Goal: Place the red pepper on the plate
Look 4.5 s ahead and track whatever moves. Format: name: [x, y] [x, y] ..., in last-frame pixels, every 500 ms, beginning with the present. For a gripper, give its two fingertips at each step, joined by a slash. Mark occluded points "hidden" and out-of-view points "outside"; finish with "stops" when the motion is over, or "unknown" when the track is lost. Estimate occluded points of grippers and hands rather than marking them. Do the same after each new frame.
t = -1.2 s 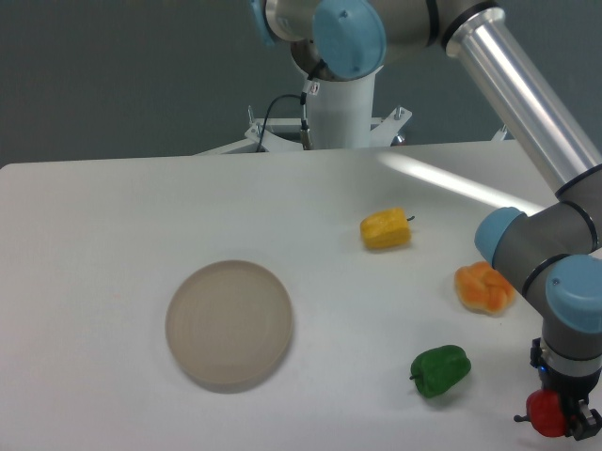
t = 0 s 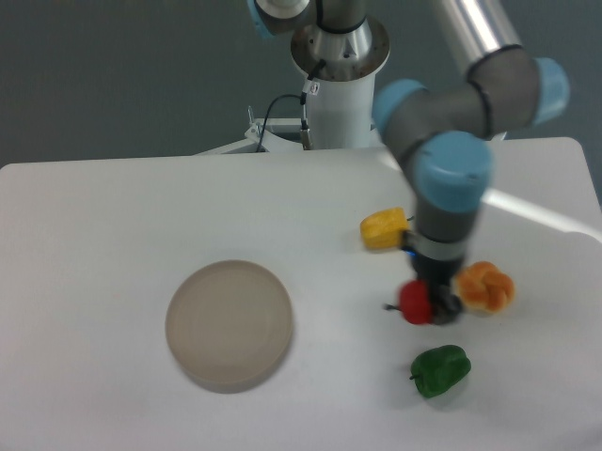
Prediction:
red pepper: [420, 301] [296, 279] [238, 288] [225, 303] [223, 319] [226, 320] [231, 320] [234, 320] stops
gripper: [445, 315]/[435, 293] [306, 283]/[295, 264] [244, 297]/[232, 281] [234, 312]/[220, 297] [236, 326]/[222, 310] [239, 328]/[225, 312] [246, 328]/[230, 311] [253, 332]/[225, 302] [266, 330]/[232, 295] [372, 317]/[337, 276]

